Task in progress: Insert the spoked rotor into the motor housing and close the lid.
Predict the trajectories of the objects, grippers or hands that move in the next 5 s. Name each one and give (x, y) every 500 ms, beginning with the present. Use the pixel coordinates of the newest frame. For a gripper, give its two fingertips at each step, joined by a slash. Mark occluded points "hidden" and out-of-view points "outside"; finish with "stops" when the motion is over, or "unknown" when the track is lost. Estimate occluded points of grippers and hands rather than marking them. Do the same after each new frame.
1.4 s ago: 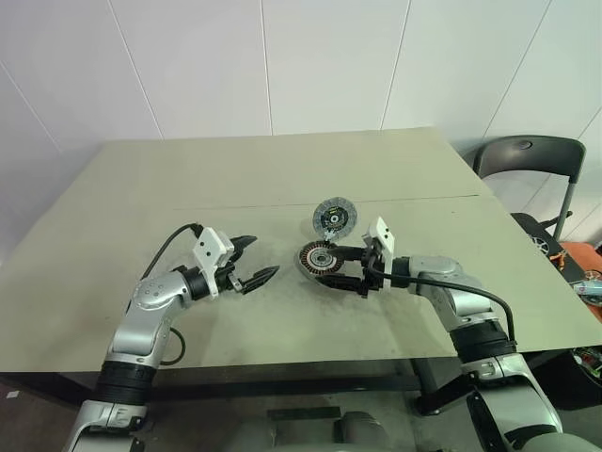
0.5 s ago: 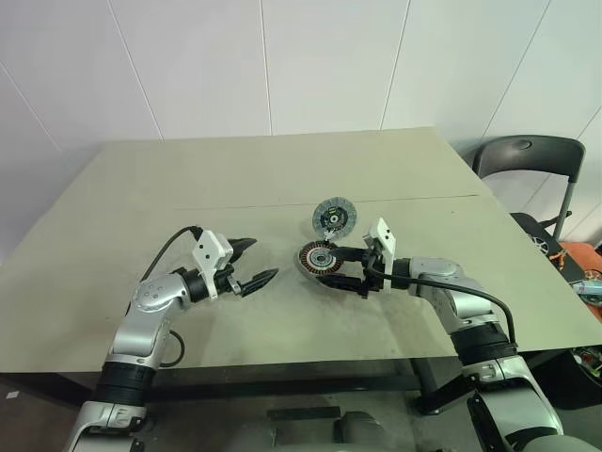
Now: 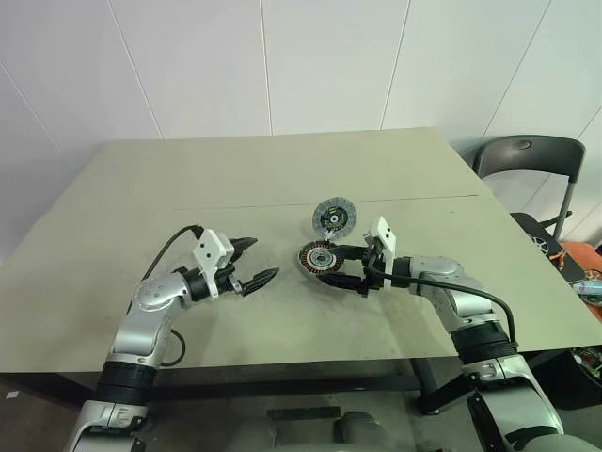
motor housing with copper coils: (321, 261) (321, 261) (321, 261) (321, 261) (320, 263) (314, 271) (292, 299) (292, 300) (295, 299) (298, 300) (301, 300)
round grey motor lid: (335, 218) (335, 218) (334, 218) (334, 219) (332, 220) (325, 227) (293, 249) (293, 249) (296, 249) (300, 249) (304, 250)
right gripper: (327, 250)/(315, 275) (325, 248)/(315, 277) (323, 247)/(315, 279) (318, 248)/(311, 280) (318, 252)/(313, 283) (313, 265)/(312, 290) (307, 287)/(311, 323) (309, 255)/(309, 294) (394, 256)/(380, 281) (410, 265)/(395, 288) (425, 274)/(410, 295)

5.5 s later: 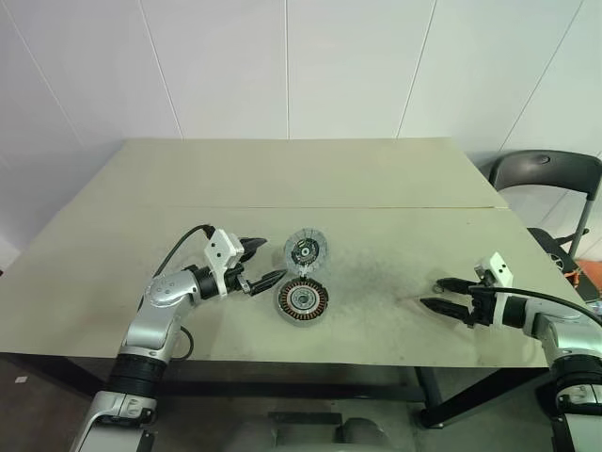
small metal ring: (437, 288) (424, 289) (411, 290) (400, 290) (401, 290) (404, 293) (405, 294) (406, 295) (406, 293) (366, 272) (314, 280)
right gripper: (435, 282)/(420, 299) (423, 280)/(409, 299) (411, 279)/(398, 298) (403, 278)/(389, 298) (404, 278)/(390, 302) (406, 281)/(393, 304) (408, 282)/(395, 304) (409, 283)/(399, 299) (406, 286)/(400, 296) (365, 265)/(362, 274) (313, 274)/(311, 284)

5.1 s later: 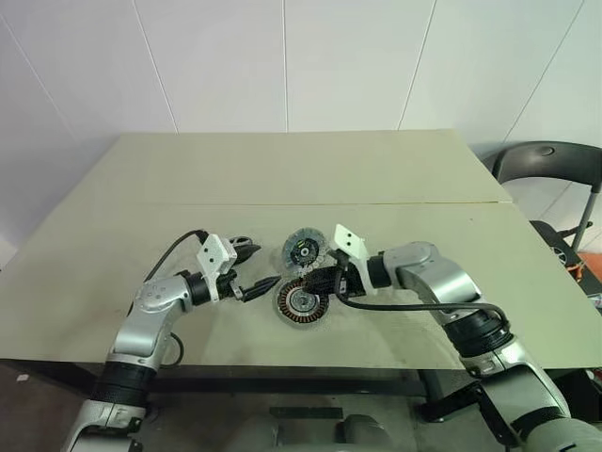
small metal ring: (304, 284) (301, 299) (301, 299) (301, 299) (301, 299) (302, 299) (301, 300) (299, 300) stops
left gripper: (262, 247)/(281, 277) (254, 246)/(276, 275) (254, 247)/(274, 276) (253, 249)/(274, 277) (253, 248)/(274, 276) (252, 247)/(274, 275) (245, 248)/(267, 272) (232, 248)/(255, 263) (237, 241)/(247, 247) (248, 226)/(254, 228) (239, 226)/(243, 228)
right gripper: (304, 278)/(302, 288) (300, 292)/(297, 300) (299, 292)/(297, 301) (298, 293)/(296, 301) (299, 293)/(297, 301) (299, 294)/(297, 301) (300, 284)/(300, 289) (303, 259)/(303, 263) (306, 257)/(306, 261) (307, 255)/(307, 259) (311, 254)/(311, 257)

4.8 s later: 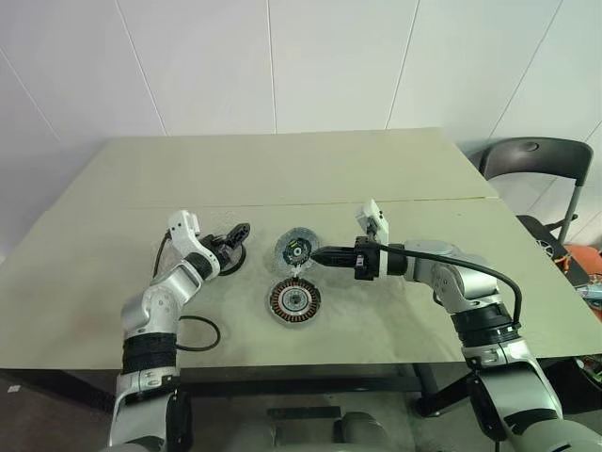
round grey motor lid: (297, 250) (300, 250) (301, 250) (302, 250) (301, 250) (302, 250) (300, 250) (301, 250) (300, 250) (301, 250) (311, 259)
spoked rotor: (227, 258) (229, 253) (231, 252) (233, 251) (239, 246) (242, 215) (285, 235) (295, 272) (297, 292) (299, 292) (295, 295)
left gripper: (245, 224)/(249, 226) (230, 228)/(234, 231) (229, 236)/(233, 239) (229, 245)/(233, 248) (243, 246)/(247, 250) (248, 220)/(250, 225) (287, 244)/(289, 249) (296, 280)/(297, 284) (299, 297)/(299, 302) stops
right gripper: (310, 253)/(310, 257) (313, 254)/(313, 258) (315, 255)/(315, 259) (316, 256)/(316, 260) (315, 255)/(315, 258) (332, 261)/(332, 265) (351, 262)/(351, 266) (360, 261)/(360, 264) stops

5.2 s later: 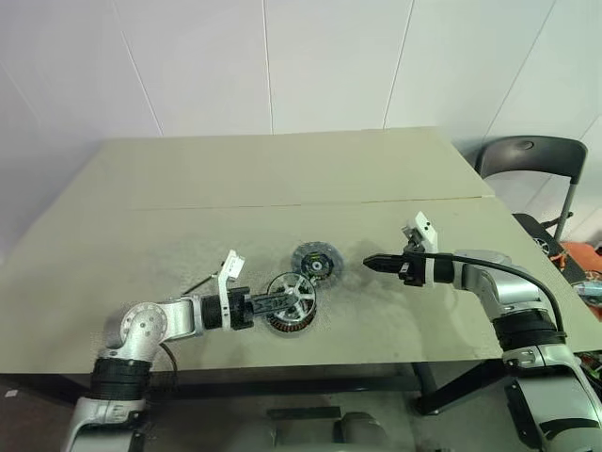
round grey motor lid: (317, 265) (330, 282) (334, 286) (336, 286) (336, 286) (336, 286) (331, 291) (334, 289) (322, 299) (305, 313) (300, 316)
spoked rotor: (292, 299) (290, 310) stops
left gripper: (297, 297)/(297, 301) (267, 271)/(282, 284) (269, 231)/(288, 249) (285, 279)/(301, 298) (286, 250)/(304, 265) (259, 257)/(279, 270) (257, 266)/(276, 279) stops
right gripper: (363, 260)/(363, 264) (363, 250)/(363, 254) (325, 227)/(325, 231) (324, 231)/(324, 234) (333, 228)/(333, 232) (339, 259)/(339, 264) (328, 270)/(328, 274) (355, 281)/(355, 285) (331, 289)/(331, 293) (296, 292)/(296, 296) (305, 299)/(302, 315)

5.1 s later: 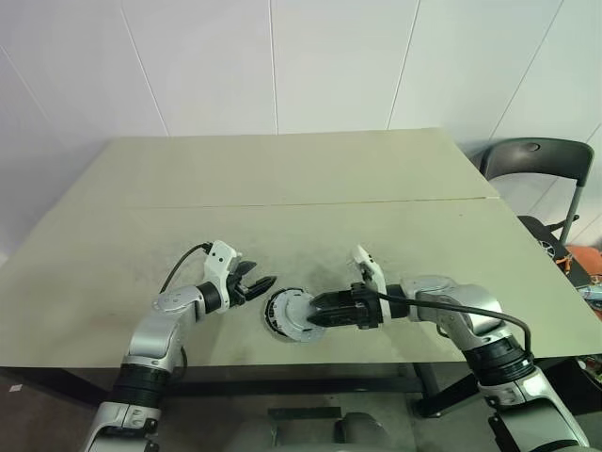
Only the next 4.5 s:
motor housing with copper coils: (291, 314) (293, 314) (293, 314) (293, 314) (293, 314) (292, 314) (293, 312) (297, 311) (301, 307) (304, 299)
round grey motor lid: (300, 316) (300, 320) (301, 320) (300, 319) (297, 316) (293, 314) (295, 306) (298, 305) (304, 307) (305, 296)
right gripper: (309, 301)/(306, 319) (306, 295)/(300, 326) (304, 288)/(298, 327) (298, 285)/(294, 326) (293, 292)/(289, 331) (287, 290)/(284, 326) (289, 284)/(283, 317) (292, 284)/(287, 318) (296, 284)/(294, 320) (298, 273)/(294, 305)

